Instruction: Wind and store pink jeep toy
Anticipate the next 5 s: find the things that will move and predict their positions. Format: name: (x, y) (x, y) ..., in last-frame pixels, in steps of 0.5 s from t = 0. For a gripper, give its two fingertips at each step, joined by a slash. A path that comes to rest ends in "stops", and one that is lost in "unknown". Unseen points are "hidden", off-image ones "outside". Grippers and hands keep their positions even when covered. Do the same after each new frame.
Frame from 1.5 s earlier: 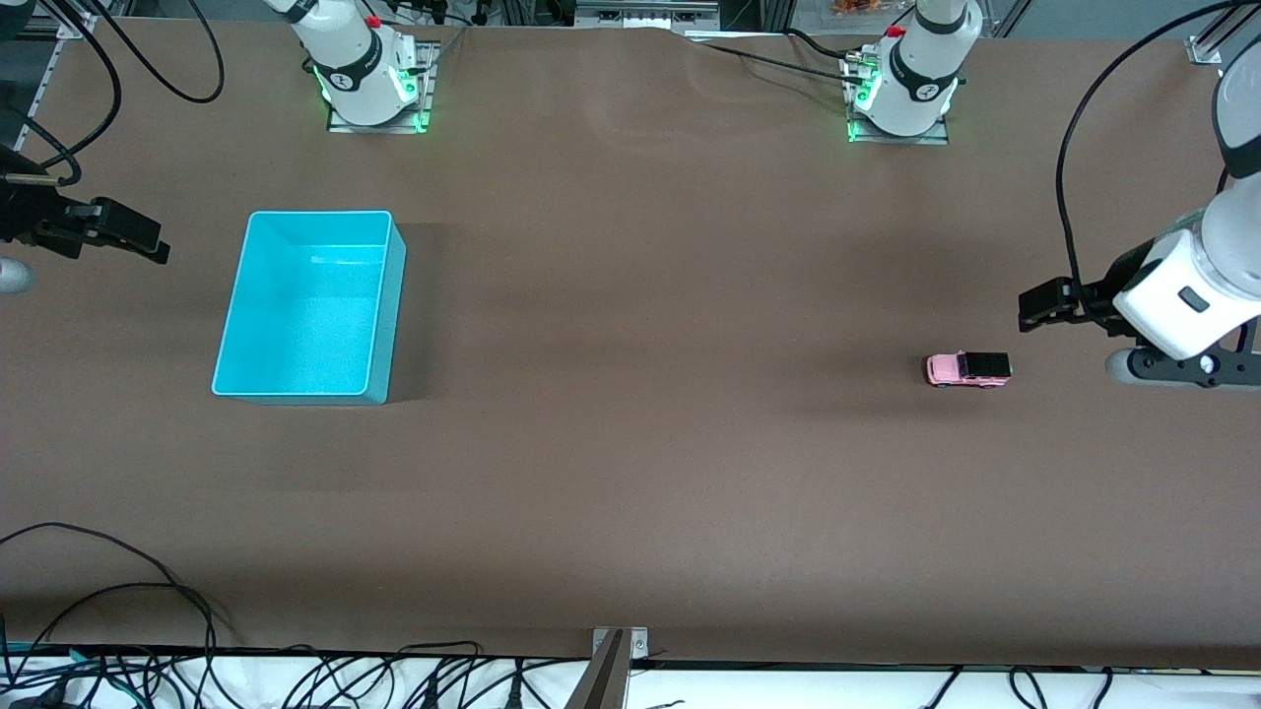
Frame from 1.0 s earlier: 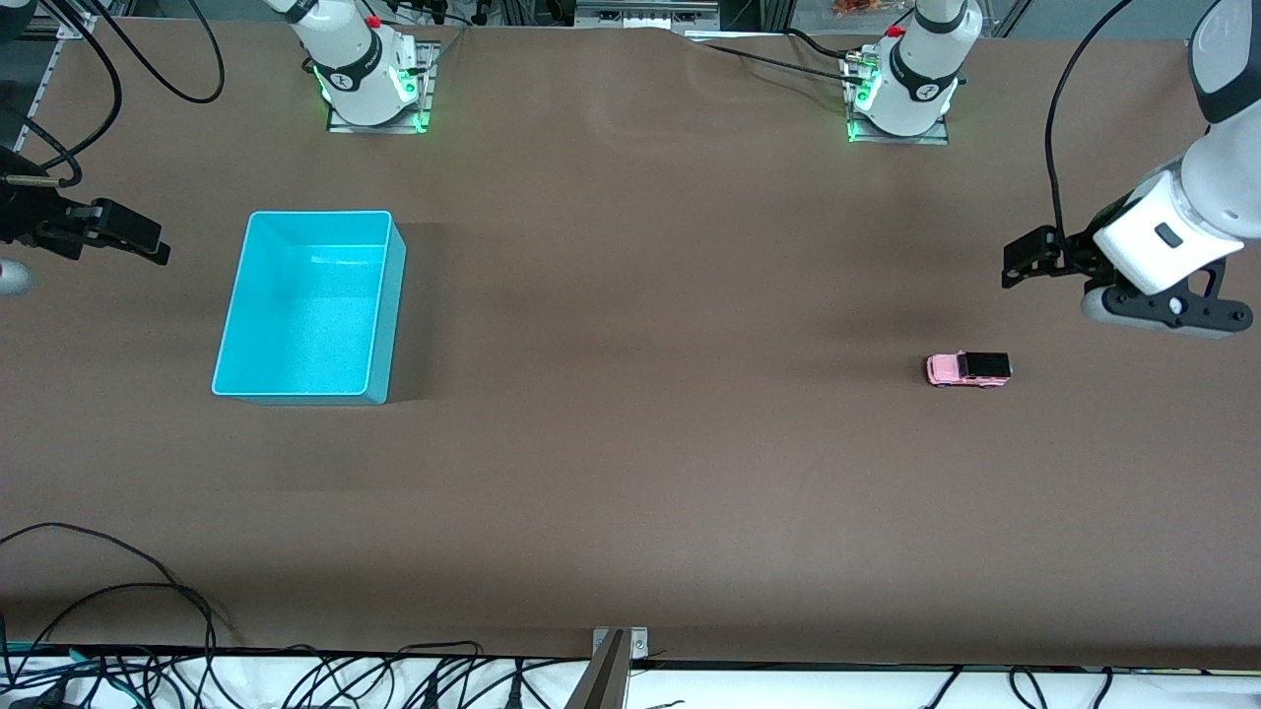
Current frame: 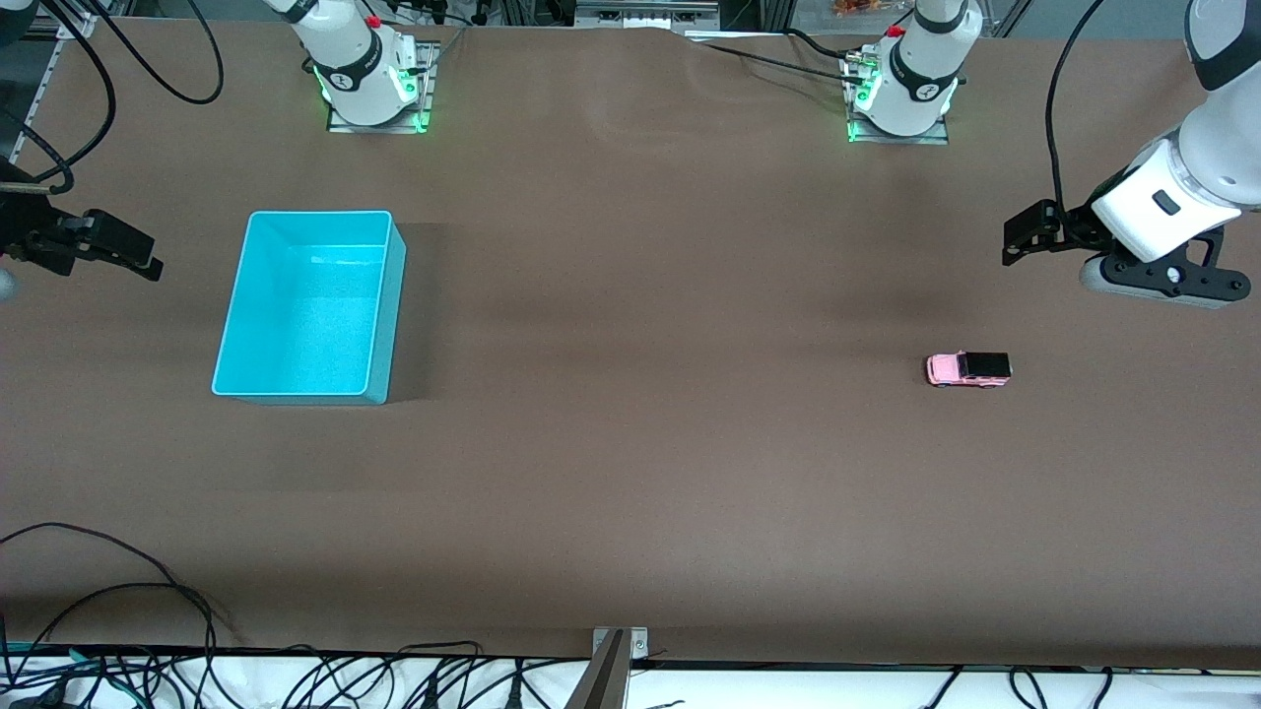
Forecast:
robot's left gripper: (1008, 257)/(1084, 269) (1014, 258)/(1089, 269) (1014, 258)/(1089, 269) (1021, 259)/(1098, 269) (1026, 260)/(1103, 269) (1031, 260)/(1108, 269) (1031, 260)/(1107, 268) (1028, 258)/(1104, 270) (1048, 260)/(1118, 291) (1039, 300)/(1093, 344) (1017, 334)/(1055, 384)

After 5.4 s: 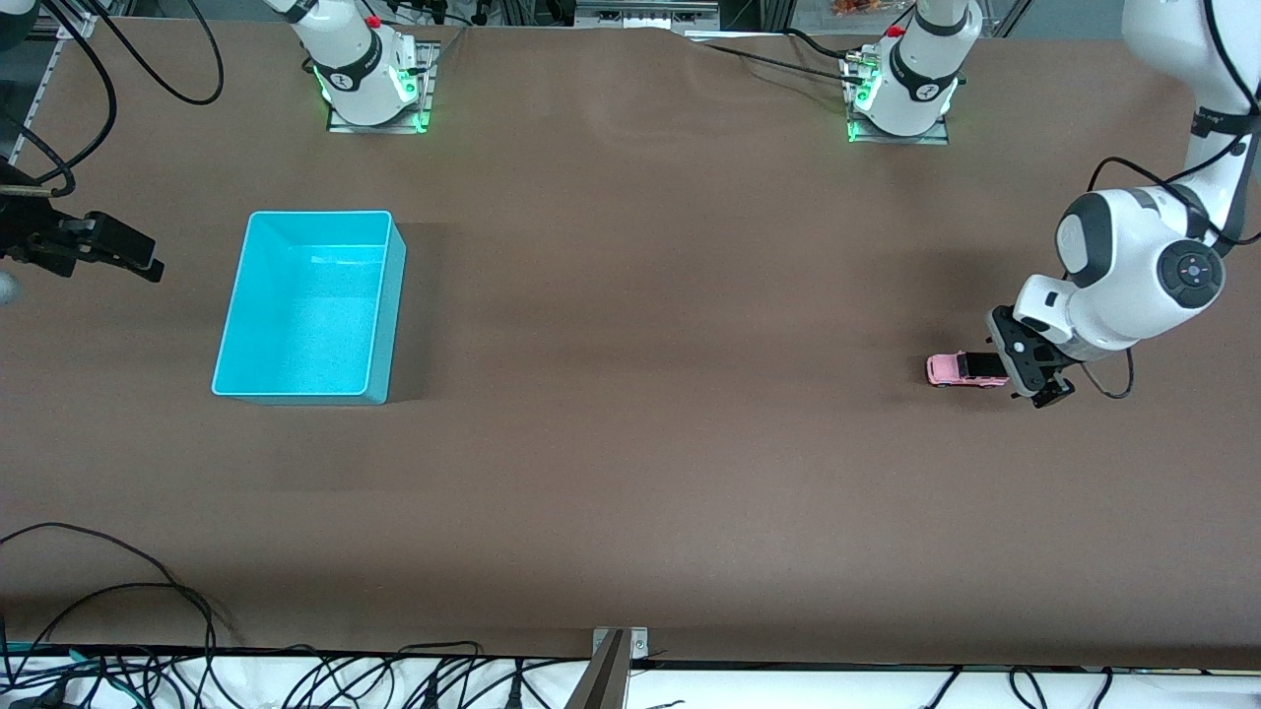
pink toy jeep: (967, 368) (967, 368) (967, 368) (965, 368) (956, 368) (985, 371) (1041, 376) (1084, 380) (1070, 379) (1010, 375) (902, 368)
robot's left gripper: (994, 343)/(1017, 393) (989, 345)/(1001, 395) (983, 345)/(990, 387) (980, 354)/(983, 380) (964, 356)/(966, 381) (982, 356)/(983, 381) (1054, 363)/(1057, 388) (1103, 367)/(1107, 392) (1097, 358)/(1103, 400) (1111, 348)/(1120, 402) (1102, 338)/(1120, 394)

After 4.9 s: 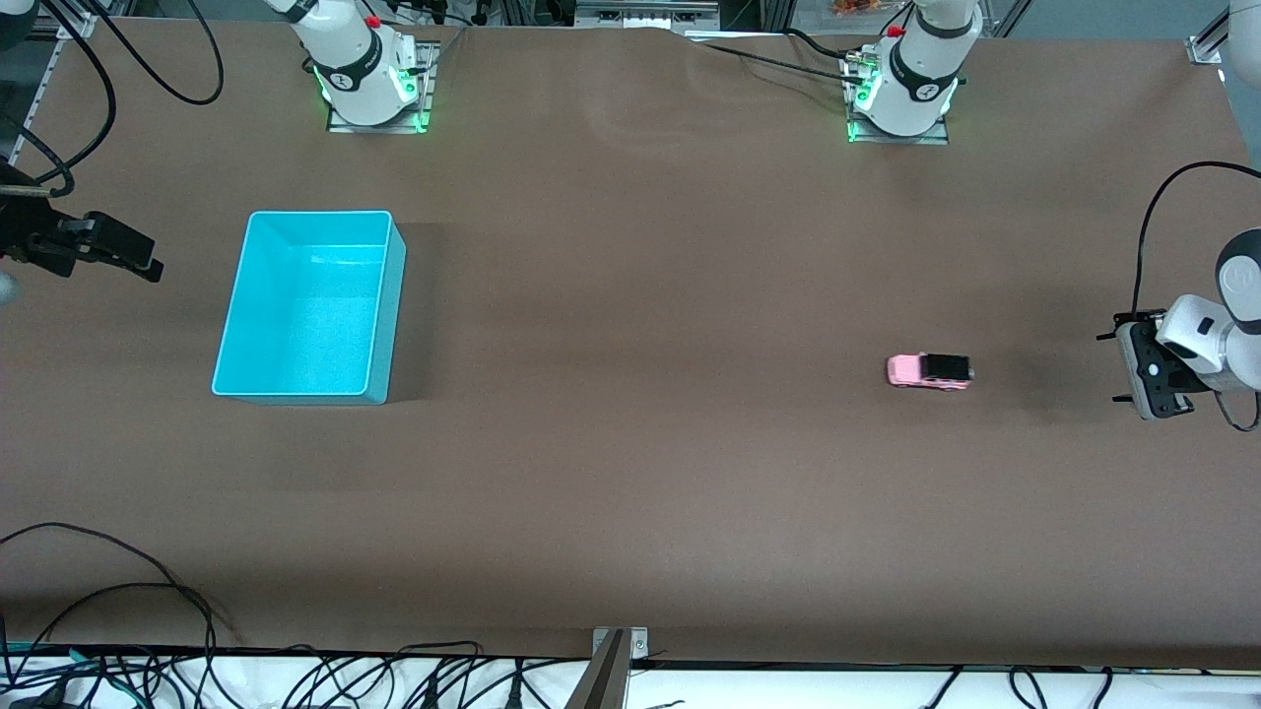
pink toy jeep: (930, 370) (788, 360) (617, 349) (513, 339) (429, 331) (429, 331) (429, 331) (429, 331) (429, 331) (425, 331) (404, 331)
robot's left gripper: (1104, 339)/(1120, 395) (1070, 344)/(1099, 405) (1025, 316)/(1062, 380) (1018, 289)/(1054, 353) (1019, 282)/(1059, 344) (1007, 273)/(1071, 320) (1037, 258)/(1110, 284) (1022, 248)/(1095, 264) (1031, 259)/(1104, 274) (1032, 252)/(1107, 267) (1020, 242)/(1093, 257)
robot's right gripper: (74, 269)/(154, 273) (74, 269)/(154, 273) (74, 269)/(154, 273) (74, 269)/(154, 273) (73, 269)/(154, 273) (133, 273)/(213, 264) (252, 315)/(305, 265) (350, 359)/(368, 302) (416, 351)/(428, 300) (430, 347)/(438, 307) (432, 346)/(437, 321)

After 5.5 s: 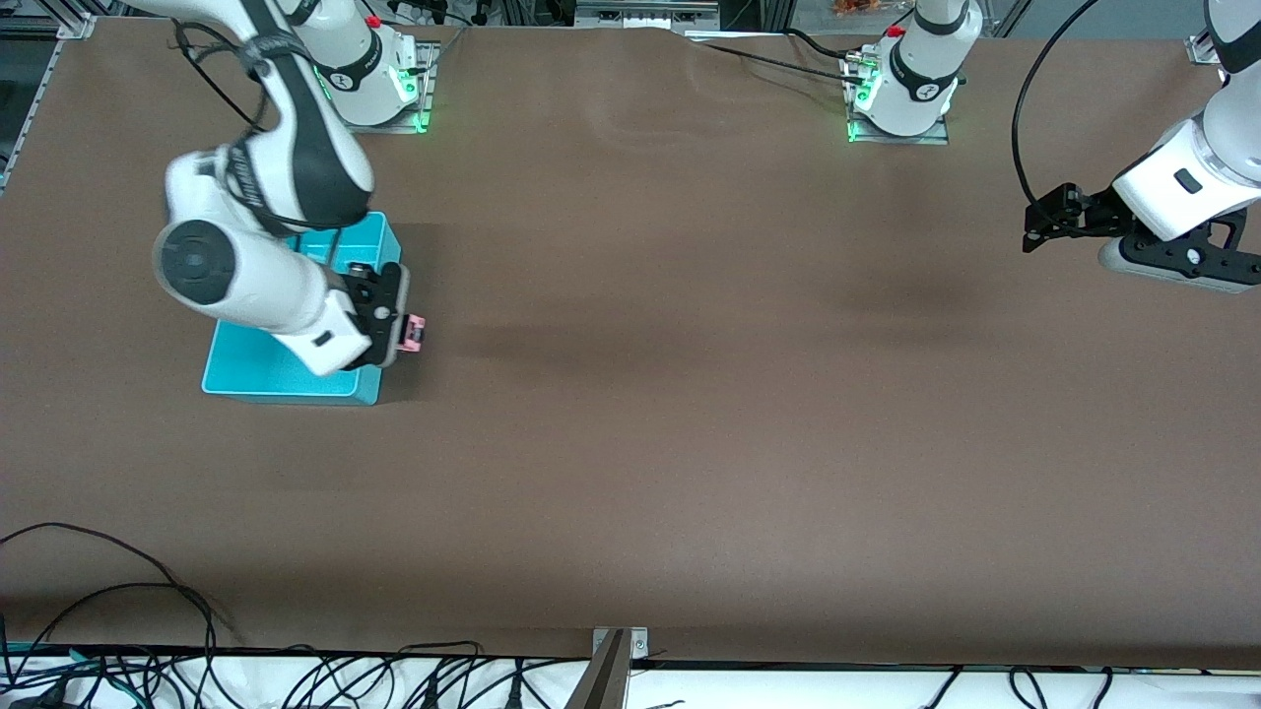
pink toy jeep: (382, 331) (303, 314) (297, 300) (314, 288) stops
robot's right gripper: (358, 342)/(365, 310) (265, 326)/(267, 294) (307, 320)/(306, 292) (314, 297)/(315, 271) (313, 300)/(315, 266) (269, 324)/(279, 267) (177, 320)/(227, 273) (80, 312)/(153, 299) (36, 263)/(117, 259) (64, 207)/(144, 204) (68, 262)/(147, 258)

